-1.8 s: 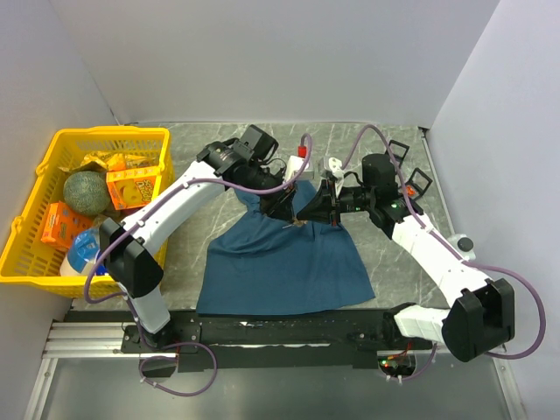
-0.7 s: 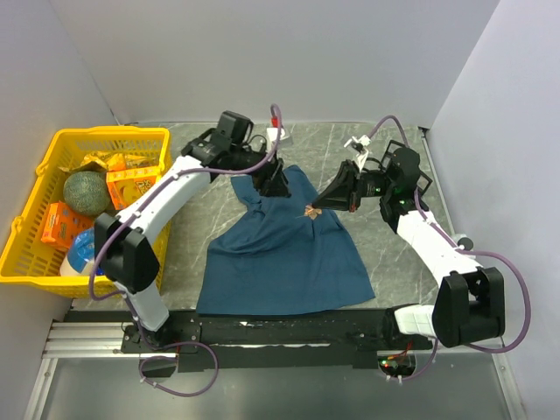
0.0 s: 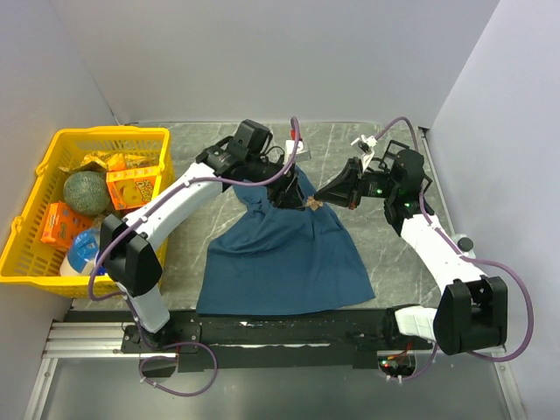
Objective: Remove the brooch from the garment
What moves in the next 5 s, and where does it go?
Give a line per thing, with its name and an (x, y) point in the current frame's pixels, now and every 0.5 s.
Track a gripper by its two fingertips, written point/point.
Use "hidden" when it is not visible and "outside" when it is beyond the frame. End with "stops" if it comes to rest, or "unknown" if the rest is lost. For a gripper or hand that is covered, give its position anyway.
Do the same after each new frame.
robot's left gripper: (304, 198)/(305, 208) (308, 203)/(309, 214) (312, 205)/(313, 213) (315, 204)/(316, 212) (312, 205)/(312, 217) (311, 210)/(311, 219) (315, 212)/(315, 218) (316, 210)/(316, 214) (317, 209)/(318, 211) stops

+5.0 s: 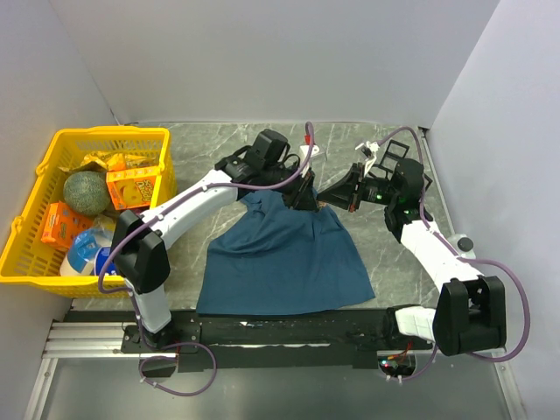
robot's left gripper: (318, 209)/(319, 210) (318, 207)/(319, 209) (320, 204)/(322, 209) (319, 204)/(320, 207) (319, 204)/(320, 205) (320, 202)/(321, 205) (320, 202)/(321, 204) (322, 204)/(323, 207) (322, 203)/(324, 209) (319, 202)/(323, 213) (302, 184)/(306, 197)

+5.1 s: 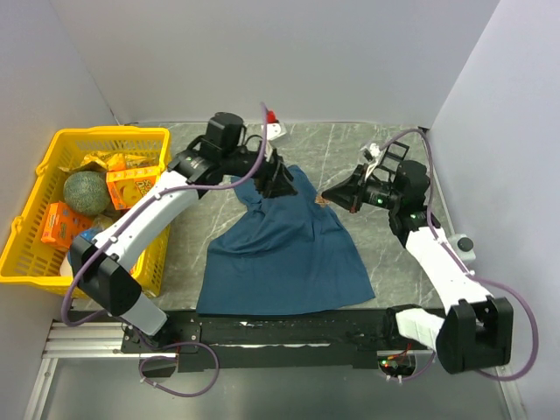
robot's left gripper: (293, 179)/(298, 192) (284, 175)/(289, 189) (280, 175)/(287, 192) (276, 169)/(286, 194) (253, 164)/(270, 188) (226, 180)/(249, 201) (207, 188)/(232, 210) (204, 190)/(228, 209) (202, 188)/(225, 207) stops
robot's right gripper: (322, 193)/(322, 193) (317, 209)/(317, 209) (324, 213)/(324, 213) (331, 207)/(331, 207) (347, 200)/(347, 200) (359, 183)/(359, 183) (374, 172)/(374, 172) (388, 160)/(388, 160) (394, 156)/(394, 156) (391, 155)/(391, 155) (391, 150)/(391, 150)

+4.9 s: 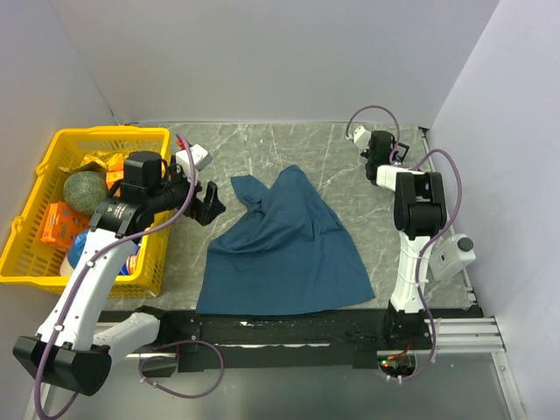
robot's right gripper: (391, 152)/(391, 152) (389, 154)/(389, 154) (389, 154)/(389, 154) (394, 153)/(394, 153) (393, 154)/(393, 154) (391, 156)/(391, 156) (390, 156)/(391, 155) (387, 161)/(388, 159) (384, 162)/(386, 159) (380, 163)/(384, 159) (376, 164)/(382, 159)

